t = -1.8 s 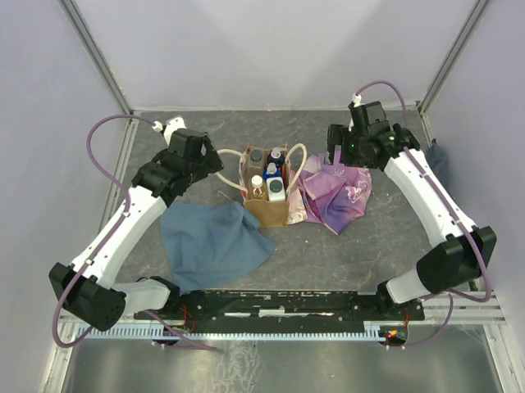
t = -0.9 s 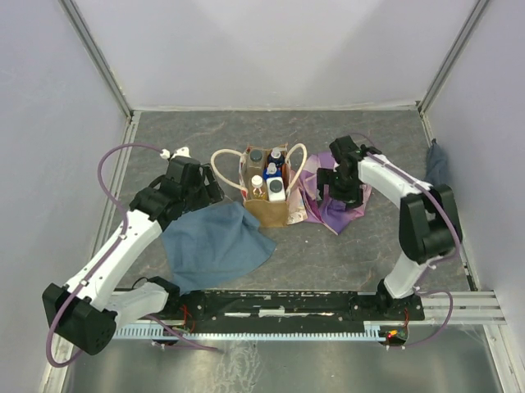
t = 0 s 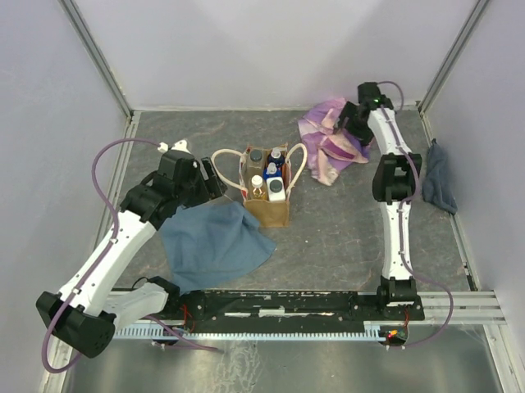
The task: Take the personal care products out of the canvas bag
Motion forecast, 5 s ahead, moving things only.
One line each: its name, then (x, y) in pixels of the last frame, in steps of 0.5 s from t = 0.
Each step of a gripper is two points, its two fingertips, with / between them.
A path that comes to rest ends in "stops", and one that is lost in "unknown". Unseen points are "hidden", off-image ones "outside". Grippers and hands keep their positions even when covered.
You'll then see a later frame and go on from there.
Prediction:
pink and purple cloth: (335, 139) (342, 142) (343, 141) (343, 141) (343, 141) (343, 141) (343, 141) (343, 141) (343, 141) (359, 135) (374, 132)
blue cloth: (212, 243) (212, 243) (212, 243) (202, 241) (185, 235) (172, 232) (159, 231) (149, 228) stops
robot's left gripper: (203, 196)/(226, 188) (208, 210)/(229, 202) (217, 237)/(239, 230) (200, 246)/(226, 236) (155, 220)/(174, 198) (201, 227)/(224, 213) (193, 241)/(216, 227) (158, 208)/(175, 187) (171, 197)/(186, 175) (178, 199)/(194, 179) (180, 200)/(197, 180)
robot's right gripper: (335, 134)/(354, 145) (337, 120)/(362, 127) (347, 129)/(374, 137) (348, 134)/(375, 142) (349, 139)/(376, 146) (347, 141)/(374, 148) (349, 142)/(376, 149) (342, 159)/(368, 166) (309, 171)/(331, 179) (333, 152)/(355, 161) (383, 160)/(407, 168)

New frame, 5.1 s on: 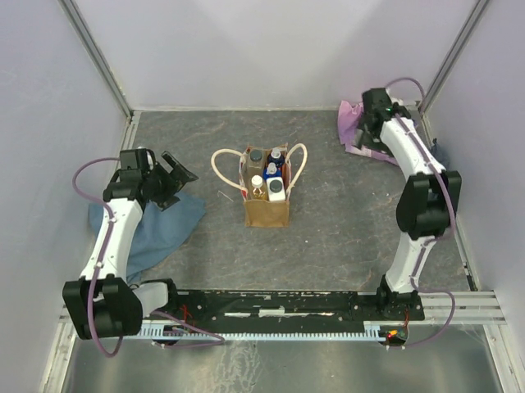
white bottle with dark cap: (276, 199) (276, 199) (276, 199) (276, 199) (276, 199) (276, 199) (277, 199) (280, 185) (284, 169) (285, 167) (298, 140)
robot's left gripper: (179, 197)/(197, 178) (194, 181)/(214, 165) (215, 178)/(237, 167) (208, 169)/(234, 157) (228, 163)/(251, 154) (233, 182)/(256, 173) (233, 185)/(256, 176) (229, 184)/(252, 175) stops
robot's right gripper: (362, 149)/(389, 156) (291, 142)/(322, 138) (266, 167)/(289, 156) (261, 169)/(287, 152) (262, 169)/(282, 158) (265, 193)/(284, 185) (268, 193)/(283, 188) (271, 180)/(285, 174) (278, 151)/(293, 147) (278, 151)/(293, 147) (292, 120)/(308, 117)

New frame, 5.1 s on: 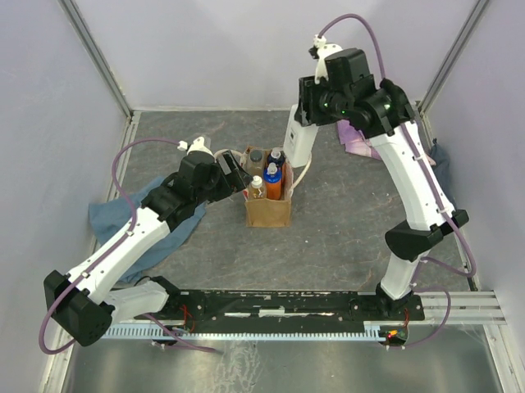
white bottle with dark cap: (300, 136) (343, 140) (356, 158) (360, 164) stops
orange bottle with blue top: (272, 183) (272, 183) (272, 183) (272, 183) (272, 183) (272, 183) (272, 183) (272, 183) (274, 183) (275, 178) (276, 168)
robot's left gripper: (228, 188)/(251, 177) (229, 189)/(252, 178) (230, 190)/(253, 180) (231, 195)/(254, 185) (231, 196)/(254, 186) (231, 179)/(253, 169) (243, 170)/(263, 161) (242, 169)/(262, 160) (240, 169)/(260, 160) (239, 172)/(260, 163) (239, 174)/(259, 165)
robot's right gripper: (297, 115)/(313, 112) (342, 118)/(358, 119) (356, 140)/(370, 142) (359, 145)/(373, 147) (354, 128)/(383, 133) (289, 125)/(314, 121) (264, 164)/(287, 161) (261, 177)/(282, 173) (265, 181)/(285, 175) (270, 182)/(286, 176) (271, 152)/(288, 146)

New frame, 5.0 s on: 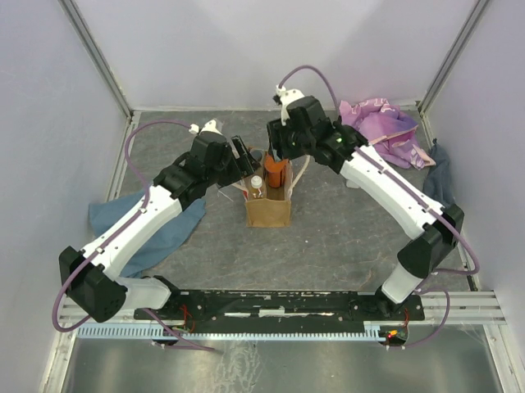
orange bottle with blue top: (276, 168) (305, 139) (325, 136) (333, 161) (335, 168) stops
yellowish bottle with white cap: (258, 194) (258, 194) (258, 194) (258, 194) (258, 194) (258, 194) (258, 194) (258, 194) (257, 193) (257, 187) (258, 179)
robot's left gripper: (239, 174)/(259, 165) (236, 173)/(257, 164) (236, 176)/(256, 166) (235, 178)/(256, 168) (239, 182)/(261, 173) (242, 188)/(265, 182) (246, 184)/(269, 180) (248, 189)/(271, 186) (251, 191)/(268, 190) (251, 179)/(268, 178) (253, 166)/(271, 166)
robot's right gripper: (271, 151)/(288, 145) (279, 132)/(297, 126) (331, 121)/(351, 120) (327, 154)/(344, 153) (328, 159)/(347, 159) (325, 156)/(347, 156) (324, 157)/(347, 157) (321, 156)/(344, 157) (326, 139)/(353, 139) (324, 140)/(350, 140) (324, 143)/(350, 143)

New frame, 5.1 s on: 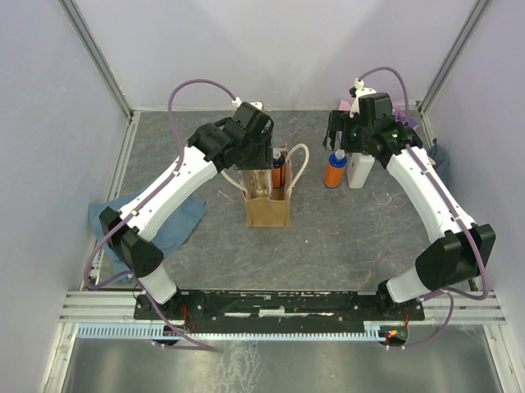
yellowish bottle with white cap: (258, 178) (257, 173) (262, 180) (257, 186) (237, 179) (216, 174) (202, 174) (199, 184) (201, 193) (204, 194) (205, 195)
robot's left gripper: (253, 165)/(271, 164) (251, 157)/(270, 157) (254, 164)/(273, 164) (254, 172)/(273, 174) (239, 164)/(259, 164) (205, 158)/(225, 155) (189, 158)/(209, 154) (187, 173)/(206, 169) (189, 182)/(206, 177) (193, 184)/(209, 178) (192, 190)/(208, 185)
robot's right gripper: (325, 143)/(350, 144) (325, 143)/(351, 144) (326, 143)/(352, 144) (327, 145)/(354, 146) (329, 146)/(356, 147) (314, 127)/(337, 127) (267, 144)/(287, 141) (256, 165)/(276, 160) (247, 169)/(268, 163) (244, 173)/(266, 167) (249, 170)/(266, 167)

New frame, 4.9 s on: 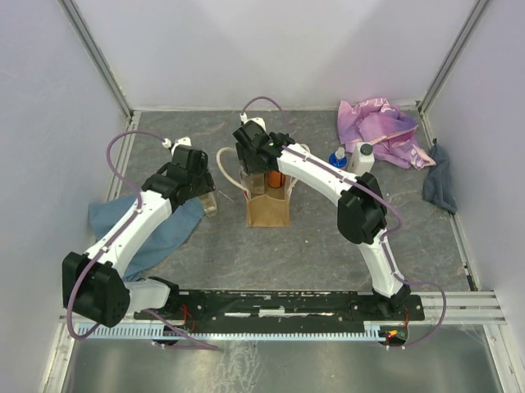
clear bottle with dark cap: (256, 170) (258, 170) (259, 170) (262, 162) (274, 143) (300, 131) (327, 129) (317, 148) (317, 163) stops
robot's left gripper: (194, 188)/(210, 183) (190, 187)/(207, 182) (180, 172)/(207, 162) (192, 162)/(218, 151) (221, 183)/(246, 174) (229, 194)/(255, 187) (235, 195)/(256, 189) (235, 193)/(243, 191) (234, 194)/(242, 193) stops
robot's right gripper: (249, 171)/(266, 167) (251, 169)/(266, 166) (253, 170)/(267, 167) (254, 157)/(269, 154) (269, 138)/(286, 134) (299, 121)/(318, 118) (325, 117)/(343, 116) (310, 135)/(325, 133) (310, 154)/(324, 153) (303, 138)/(326, 136) (272, 135)/(294, 127)

